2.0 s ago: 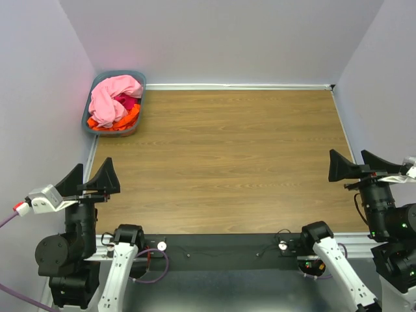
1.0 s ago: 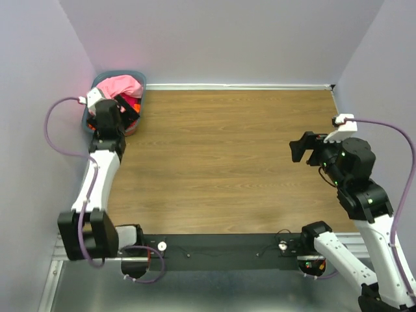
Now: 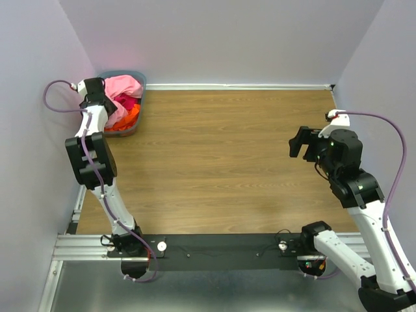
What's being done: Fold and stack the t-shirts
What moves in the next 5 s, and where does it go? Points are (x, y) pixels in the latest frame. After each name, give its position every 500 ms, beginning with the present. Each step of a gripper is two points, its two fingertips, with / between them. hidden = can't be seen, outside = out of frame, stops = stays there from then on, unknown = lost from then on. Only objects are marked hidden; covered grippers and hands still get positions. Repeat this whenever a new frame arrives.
pink t-shirt: (113, 99) (114, 99) (148, 60) (231, 131) (241, 169) (233, 176) stops
robot's left gripper: (100, 119)/(109, 110) (104, 113)/(104, 113) (135, 31)/(135, 31) (217, 55)/(217, 55) (184, 160)/(187, 158) (202, 163)/(214, 163) (206, 196)/(219, 201) (201, 201)/(212, 206) (204, 200)/(217, 206) (204, 199)/(215, 205) (202, 198)/(213, 204)
robot's right gripper: (291, 140)/(316, 142) (290, 140)/(315, 142) (290, 136)/(315, 137) (301, 136)/(327, 137) (287, 145)/(311, 146) (267, 170)/(285, 174) (266, 178)/(283, 182) stops

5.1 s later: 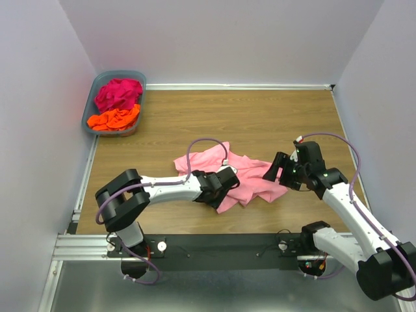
pink t-shirt: (233, 176) (233, 176) (231, 173) (233, 158) (242, 150) (243, 150) (243, 150) (242, 150) (238, 108) (236, 90) (237, 144)
robot's left gripper: (205, 197)/(215, 203) (210, 198)/(210, 198) (204, 157)/(204, 157) (163, 132)/(163, 132) (172, 142)/(172, 142) (173, 143)/(173, 143) (172, 144)/(172, 144) (166, 140)/(166, 140) (141, 43)/(141, 43) (96, 39)/(96, 39) (75, 67)/(75, 67)
robot's right gripper: (264, 177)/(280, 182) (258, 182)/(274, 187) (256, 185)/(264, 187) (292, 142)/(297, 145) (284, 164)/(295, 169) (285, 175)/(296, 181) (286, 176)/(297, 181) (290, 175)/(290, 175) (335, 71)/(335, 71) (389, 68)/(389, 68) (392, 93)/(392, 93)

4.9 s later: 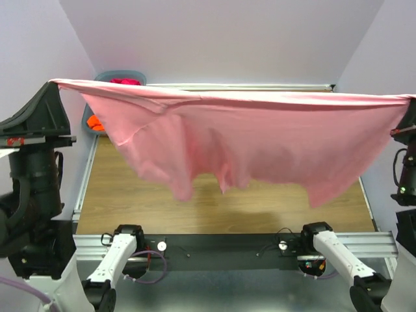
pink t-shirt: (238, 135) (234, 170) (232, 148) (233, 145) (236, 145) (236, 148) stops
robot's left gripper: (54, 75)/(54, 75) (142, 88)/(142, 88) (162, 93)/(162, 93) (170, 98)/(170, 98) (171, 99)/(171, 99) (173, 112)/(173, 112) (175, 115)/(175, 115) (176, 124)/(176, 124) (177, 123)/(177, 123) (179, 129)/(179, 129) (174, 141)/(182, 129)
robot's right gripper: outside (323, 114)/(323, 114) (302, 121)/(302, 121) (304, 106)/(304, 106) (306, 99)/(306, 99) (305, 108)/(305, 108) (306, 113)/(306, 113) (306, 116)/(306, 116) (305, 122)/(305, 122) (305, 123)/(305, 123) (299, 131)/(311, 132)

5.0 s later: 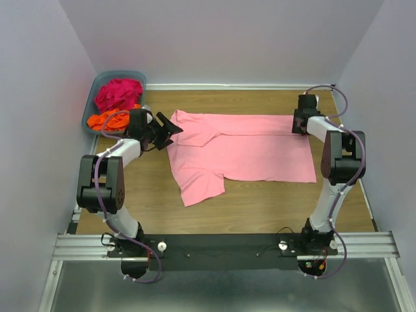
robot's left gripper: (173, 141)/(183, 129) (170, 101)/(180, 94) (172, 115)/(182, 110) (175, 114)/(181, 111) (178, 113)/(180, 112) (178, 112)/(178, 112) (173, 116)/(179, 112) (167, 108)/(180, 102) (173, 135)/(184, 131) (178, 137)/(188, 133) (186, 139)/(187, 139)
robot's right gripper: (298, 131)/(312, 132) (312, 113)/(322, 117) (303, 119)/(311, 123) (300, 118)/(308, 123) (300, 118)/(306, 122) (307, 122)/(307, 122) (304, 118)/(311, 122) (295, 111)/(306, 117) (276, 136)/(287, 142) (266, 138)/(277, 142) (266, 138)/(276, 143)

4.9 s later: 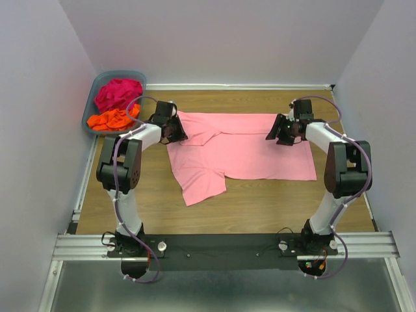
robot's left gripper: (186, 138)/(187, 137) (189, 138)/(190, 137) (178, 146)/(191, 140) (201, 133)/(211, 134) (201, 139)/(209, 142) (203, 142)/(208, 143) (207, 130)/(207, 130) (198, 120)/(200, 121) (185, 121)/(199, 121) (192, 136)/(198, 133) (188, 144)/(196, 139)
robot's right gripper: (266, 138)/(276, 143) (265, 138)/(276, 142) (263, 139)/(273, 143) (259, 141)/(270, 144) (259, 143)/(270, 147) (259, 144)/(270, 147) (259, 144)/(270, 147) (260, 144)/(271, 147) (260, 144)/(271, 147) (246, 136)/(256, 139) (232, 139)/(240, 143)

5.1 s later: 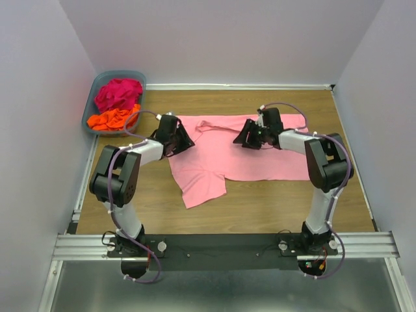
pink t-shirt: (237, 151) (238, 160) (239, 166) stops
robot's left gripper: (186, 148)/(194, 143) (182, 165)/(190, 160) (187, 154)/(193, 151) (189, 154)/(195, 150) (189, 155)/(195, 151) (192, 153)/(192, 153) stops
robot's right gripper: (233, 142)/(242, 146) (243, 161)/(253, 165) (238, 144)/(246, 147) (218, 135)/(225, 138) (204, 140)/(210, 142) (207, 143)/(213, 146) (206, 134)/(211, 138) (209, 137)/(213, 141) (208, 136)/(213, 140) (210, 135)/(213, 139) (211, 139)/(211, 139)

